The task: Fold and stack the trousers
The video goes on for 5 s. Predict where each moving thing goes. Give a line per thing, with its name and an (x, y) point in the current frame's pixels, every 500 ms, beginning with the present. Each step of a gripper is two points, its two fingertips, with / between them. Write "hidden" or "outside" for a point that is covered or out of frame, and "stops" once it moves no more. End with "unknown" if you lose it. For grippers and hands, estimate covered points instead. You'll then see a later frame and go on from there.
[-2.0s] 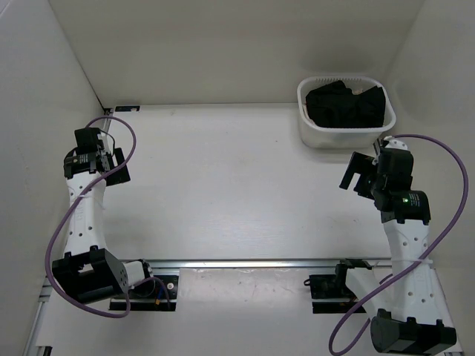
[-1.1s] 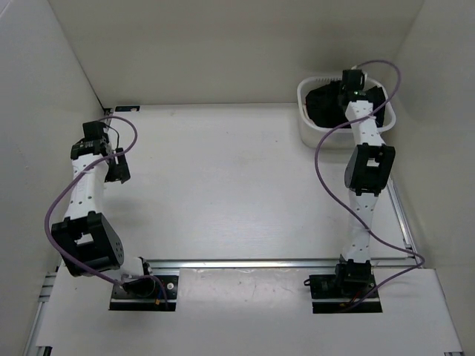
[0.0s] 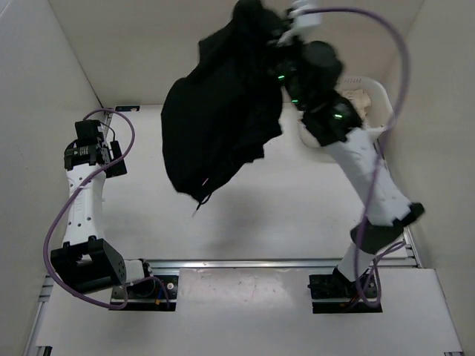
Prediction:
black trousers: (223, 105) (217, 144) (212, 178) (215, 174) (226, 163) (255, 168) (261, 164) (254, 168) (254, 188) (254, 186) (251, 165)
robot's left gripper: (89, 180)/(116, 173) (94, 179)/(121, 174) (140, 196)/(164, 196) (135, 193)/(159, 193) (130, 178)/(154, 180) (197, 187)/(215, 200) (196, 185)/(196, 185) (111, 171)/(114, 171) (104, 187)/(127, 185) (144, 216)/(144, 216) (95, 129)/(95, 129)
robot's right gripper: (256, 47)/(257, 46) (227, 132)/(250, 126) (209, 219)/(225, 202) (208, 221)/(208, 220) (270, 132)/(270, 132) (326, 156)/(326, 156) (332, 155)/(332, 155) (360, 123)/(360, 123) (369, 144)/(369, 144) (359, 154)/(359, 154) (368, 80)/(368, 80)

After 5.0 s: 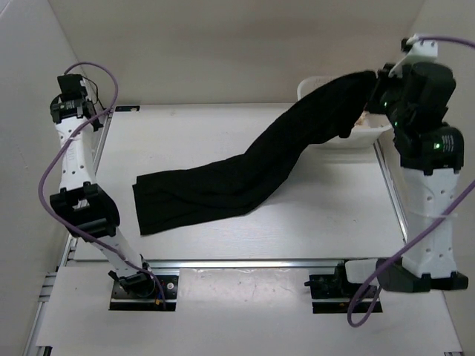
black trousers: (251, 163) (239, 184) (239, 185) (234, 176) (229, 165) (240, 183) (248, 189) (250, 192) (249, 192) (248, 155) (244, 120)
robot's left gripper: (91, 131)/(91, 131) (137, 192)/(149, 191) (138, 226)/(145, 227) (137, 207)/(137, 207) (94, 140)/(94, 140) (80, 175)/(80, 175) (100, 247)/(114, 241) (119, 192)/(132, 186) (129, 192)/(135, 189) (121, 171)/(121, 171) (88, 129)/(88, 129)
robot's right gripper: (368, 89)/(368, 89) (341, 178)/(341, 178) (340, 179)/(340, 179) (337, 179)/(337, 179) (355, 112)/(355, 112) (382, 166)/(382, 166) (385, 170)/(385, 170) (378, 170)/(378, 170) (372, 175)/(372, 175) (364, 148)/(364, 148) (365, 133)/(365, 133)

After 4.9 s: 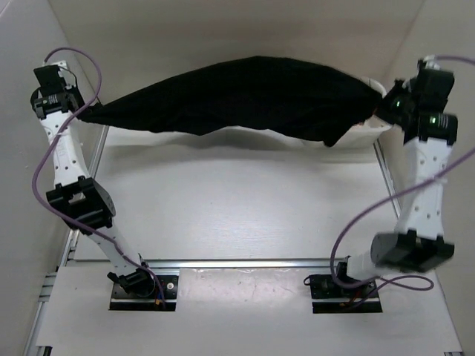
black trousers: (246, 100) (236, 174) (235, 186) (241, 198) (240, 200) (239, 201) (239, 210) (240, 215) (242, 219) (244, 223) (246, 225)
robot's left gripper: (84, 115)/(84, 115) (101, 207)/(101, 207) (91, 210)/(91, 210) (97, 228)/(97, 228) (96, 230)/(96, 230) (79, 230)/(93, 220) (97, 239)/(109, 227) (109, 261)/(118, 254) (75, 241)/(92, 227) (95, 234)/(111, 222) (109, 229)/(109, 229)
robot's right gripper: (372, 109)/(372, 109) (353, 214)/(353, 214) (384, 184)/(384, 184) (382, 219)/(395, 244) (355, 198)/(364, 219) (372, 189)/(373, 190) (358, 218)/(358, 218) (364, 223)/(364, 223) (391, 215)/(404, 241) (366, 206)/(374, 229) (368, 186)/(374, 207)

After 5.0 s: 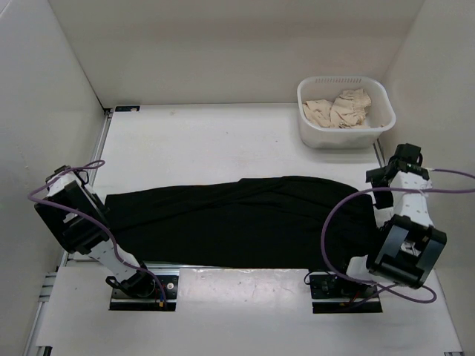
black trousers: (246, 225) (245, 225) (242, 223) (231, 214) (224, 220) (231, 222) stops
robot's left gripper: (109, 229)/(109, 229) (105, 223)/(105, 223) (91, 205)/(91, 205) (72, 173)/(72, 173) (91, 236)/(91, 236) (70, 217)/(70, 217) (84, 216)/(91, 211) (104, 206)/(112, 202) (102, 209)/(113, 203) (110, 205)/(110, 205) (90, 205)/(90, 205)
robot's right gripper: (369, 183)/(375, 204) (364, 191)/(366, 198) (365, 181)/(365, 181) (384, 157)/(384, 157) (375, 218)/(375, 218) (394, 196)/(394, 196) (389, 205)/(389, 205) stops

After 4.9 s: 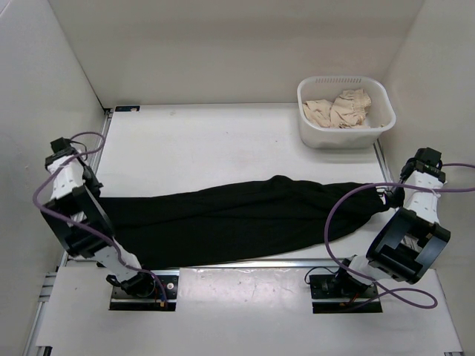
black trousers: (233, 222) (235, 222) (239, 224) (245, 226) (246, 226) (240, 208) (240, 201) (238, 199) (233, 199) (209, 202) (207, 202)
robot's left gripper: (97, 200)/(97, 200) (88, 247)/(88, 247) (78, 251)/(78, 251) (81, 269)/(90, 262) (100, 239)/(110, 234) (117, 231)/(123, 230) (115, 214)/(121, 213) (115, 214)/(121, 213) (125, 212)/(131, 212) (129, 210)/(135, 210) (130, 207)/(136, 207)
robot's right gripper: (390, 206)/(390, 206) (395, 209)/(395, 209) (401, 208)/(401, 208) (396, 203)/(411, 221) (353, 192)/(357, 194) (334, 193)/(334, 193) (339, 180)/(360, 196) (352, 191)/(366, 204) (363, 185)/(364, 185) (234, 184)/(235, 183) (206, 204)/(222, 195)

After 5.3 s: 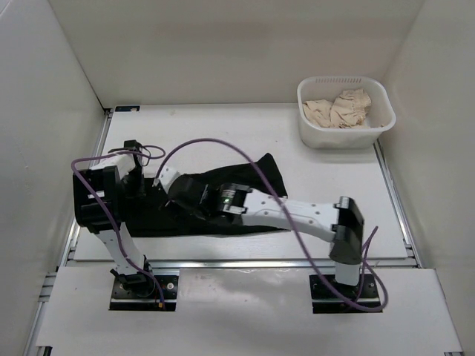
black trousers: (206, 202) (207, 202) (207, 202) (207, 202) (207, 202) (208, 202) (208, 202) (216, 200) (234, 196) (212, 203) (212, 199)
robot's left gripper: (129, 207)/(137, 207) (127, 205)/(137, 204) (127, 209)/(137, 208) (126, 209)/(136, 209) (126, 209)/(136, 209) (125, 210)/(135, 209) (124, 210)/(135, 209) (118, 198)/(135, 196) (166, 203)/(180, 204) (180, 202)/(180, 202) (179, 188)/(186, 187)
robot's right gripper: (178, 216)/(191, 198) (204, 196)/(212, 187) (201, 205)/(206, 199) (208, 196)/(208, 196) (201, 209)/(201, 209) (204, 216)/(221, 197) (271, 196)/(293, 199) (292, 195)/(292, 195) (232, 163)/(232, 163) (199, 199)/(199, 199) (184, 205)/(201, 191)

